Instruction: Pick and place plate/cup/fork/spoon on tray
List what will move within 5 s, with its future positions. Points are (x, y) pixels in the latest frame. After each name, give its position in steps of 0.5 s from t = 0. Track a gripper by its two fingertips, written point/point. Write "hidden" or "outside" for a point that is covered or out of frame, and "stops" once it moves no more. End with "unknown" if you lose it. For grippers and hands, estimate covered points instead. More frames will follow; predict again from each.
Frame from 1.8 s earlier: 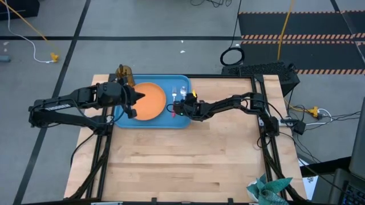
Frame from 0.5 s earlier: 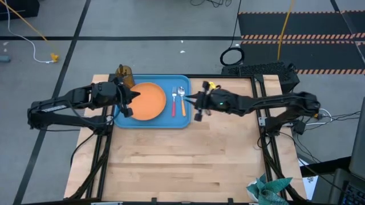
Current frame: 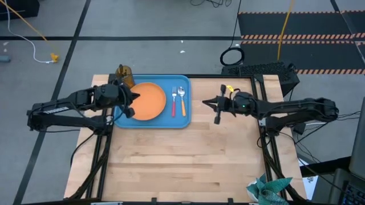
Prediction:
robot's left gripper: (140, 94)/(140, 95) (146, 98)/(146, 98) (151, 103)/(152, 103) (155, 112)/(155, 112) (156, 115)/(156, 115) (156, 113)/(156, 114) (156, 113)/(156, 114) (156, 112)/(157, 112) (156, 112)/(156, 112) (156, 111)/(157, 111) (157, 116)/(157, 116)
robot's right gripper: (202, 101)/(202, 101) (211, 111)/(211, 111) (219, 117)/(219, 117) (223, 121)/(223, 121) (223, 122)/(223, 122) (225, 122)/(225, 122) (227, 121)/(227, 121) stops

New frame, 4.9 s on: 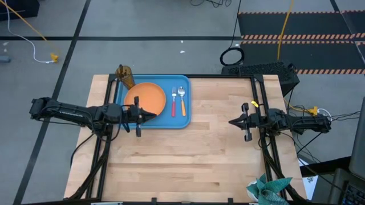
robot's left gripper: (157, 115)/(157, 116) (155, 119)/(155, 119) (151, 123)/(151, 123) (148, 122)/(148, 123) (143, 119)/(143, 120) stops

